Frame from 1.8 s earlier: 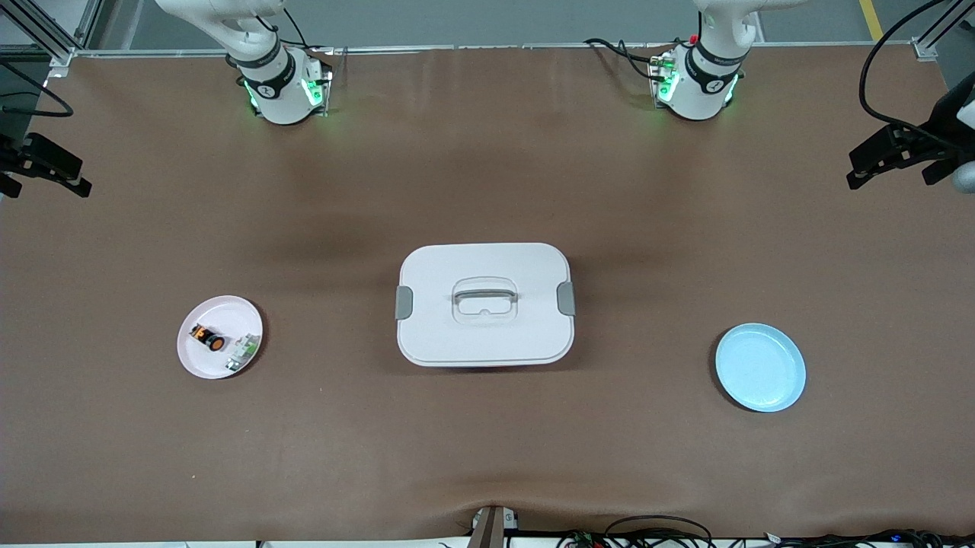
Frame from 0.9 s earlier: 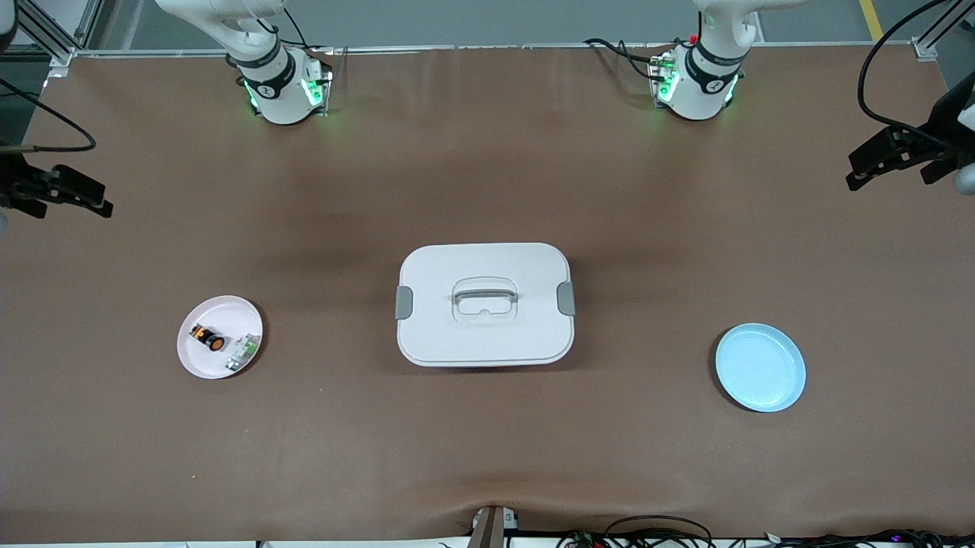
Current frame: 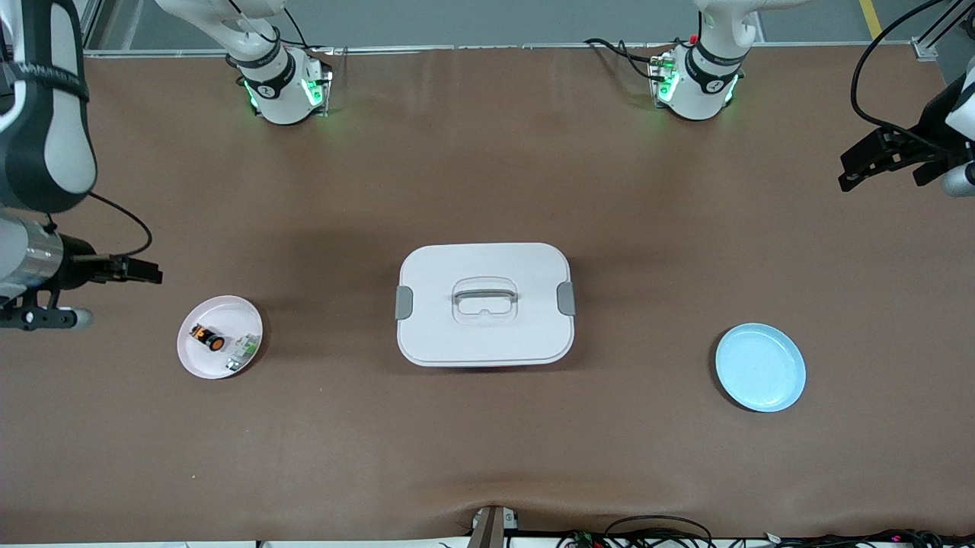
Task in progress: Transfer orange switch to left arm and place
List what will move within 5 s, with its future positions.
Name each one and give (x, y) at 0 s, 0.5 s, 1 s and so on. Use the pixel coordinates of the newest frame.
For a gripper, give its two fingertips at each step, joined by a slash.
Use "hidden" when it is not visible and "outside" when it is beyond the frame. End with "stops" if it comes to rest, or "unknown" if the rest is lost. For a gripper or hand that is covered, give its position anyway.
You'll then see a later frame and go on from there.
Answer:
robot's right gripper: (107, 277)/(158, 277) (127, 311)/(165, 319) (159, 318)/(189, 335) (157, 326)/(183, 345) (164, 335)/(193, 353) (171, 334)/(200, 351) (178, 330)/(207, 347) (187, 329)/(216, 346) stops

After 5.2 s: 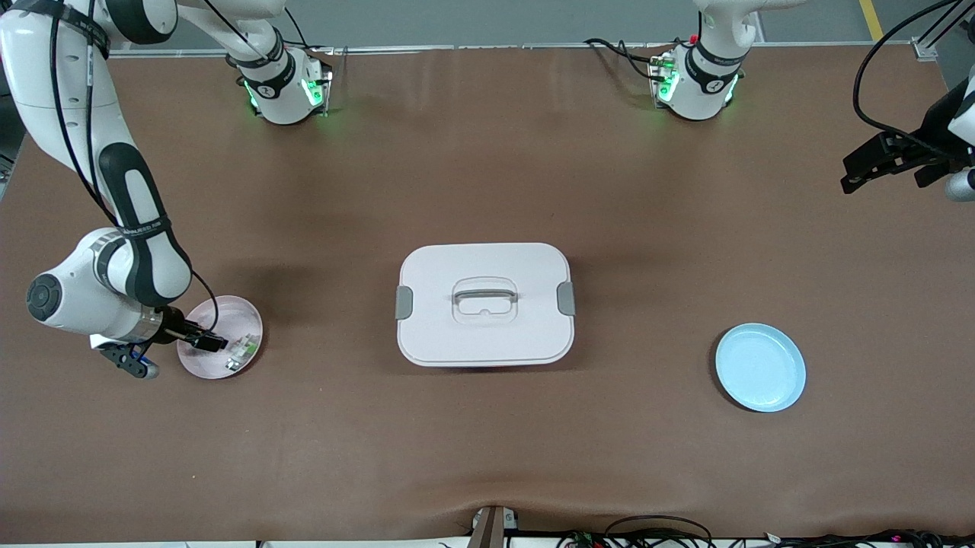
orange and black switch: (210, 338) (210, 338) (213, 336) (217, 315) (240, 296) (281, 293) (323, 291) (370, 285) (427, 275) (473, 265) (486, 254)
robot's left gripper: (847, 188)/(915, 182) (848, 188)/(916, 182) (846, 191)/(913, 185) (843, 195)/(909, 190) (840, 200)/(906, 194) (838, 202)/(904, 197) (833, 205)/(897, 200) (809, 213)/(871, 208) (741, 222)/(798, 221) (648, 228)/(705, 237) (579, 231)/(630, 244)
robot's right gripper: (195, 327)/(222, 343) (200, 331)/(221, 344) (200, 331)/(223, 340) (200, 307)/(223, 316) (223, 280)/(241, 290) (260, 272)/(270, 291) (319, 267)/(327, 296) (386, 274)/(388, 311) (435, 273)/(433, 312) (488, 245)/(487, 283) (498, 234)/(496, 275)

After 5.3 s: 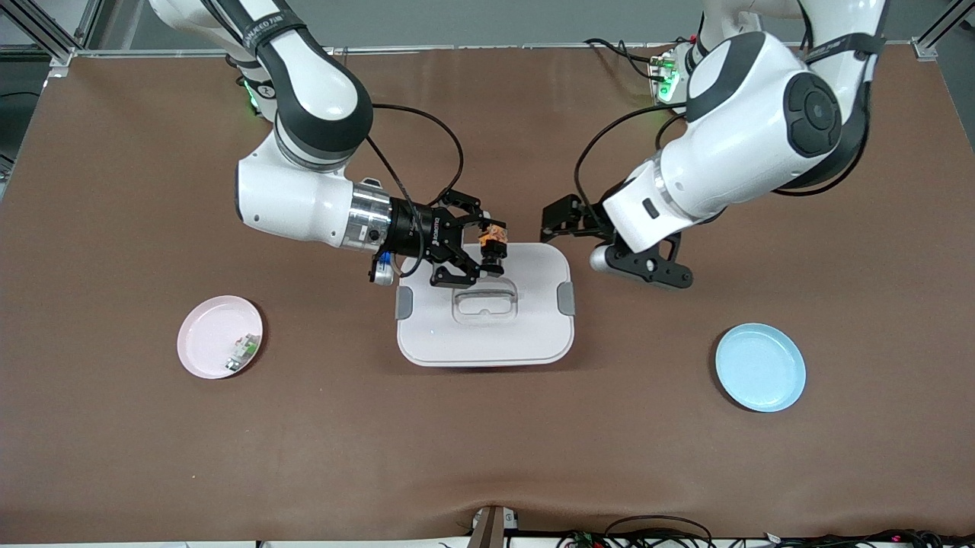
orange and black switch: (494, 247) (504, 239) (505, 239) (506, 239) (506, 239) (524, 249) (604, 273) (697, 301) (751, 323) (767, 353) (772, 365)
robot's left gripper: (544, 236)/(594, 251) (505, 234)/(552, 251) (488, 226)/(529, 242) (492, 230)/(512, 238) (492, 231)/(512, 238) (500, 236)/(521, 243) (590, 271)/(610, 275) (692, 289)/(712, 296) (746, 313)/(766, 323) (768, 346)/(783, 361) (773, 360)/(782, 378)
robot's right gripper: (504, 229)/(503, 270) (517, 218)/(517, 259) (517, 219)/(517, 259) (517, 220)/(517, 260) (517, 220)/(517, 260) (510, 216)/(509, 271) (481, 233)/(484, 284) (420, 252)/(431, 294) (341, 268)/(365, 296) (262, 288)/(291, 305) (196, 299)/(232, 307)

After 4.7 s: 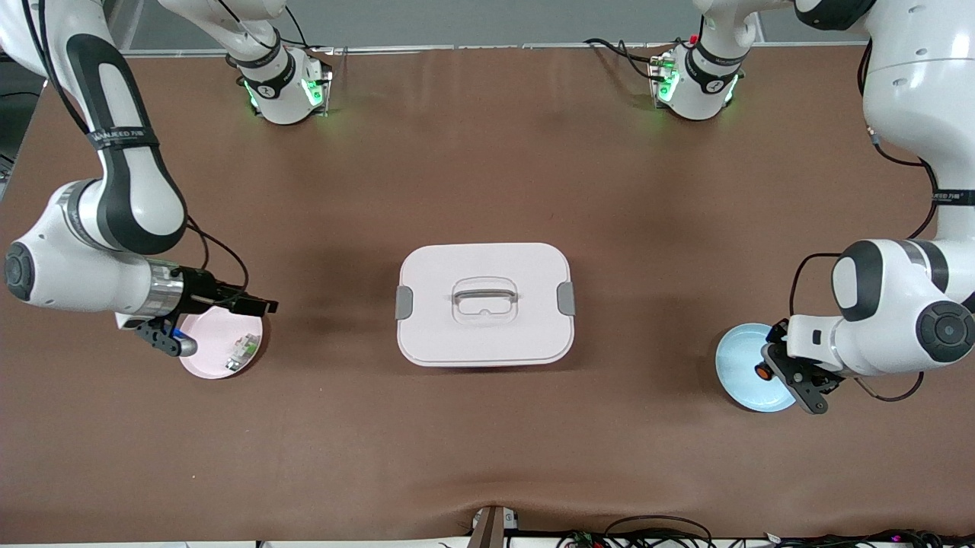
robot's left gripper: (769, 353)/(783, 370) (772, 358)/(780, 377) (774, 363)/(780, 381) (767, 356)/(772, 374) (771, 352)/(784, 393) (798, 343)/(826, 387) (826, 329)/(876, 364) (847, 298)/(911, 321) (819, 254)/(884, 253) (833, 230)/(902, 225) (811, 176)/(876, 172)
robot's right gripper: (244, 291)/(274, 306) (171, 300)/(210, 307) (117, 300)/(162, 308) (64, 293)/(116, 299) (29, 259)/(86, 267) (57, 222)/(114, 228) (42, 214)/(102, 220) (21, 213)/(83, 220) (24, 225)/(85, 232) stops

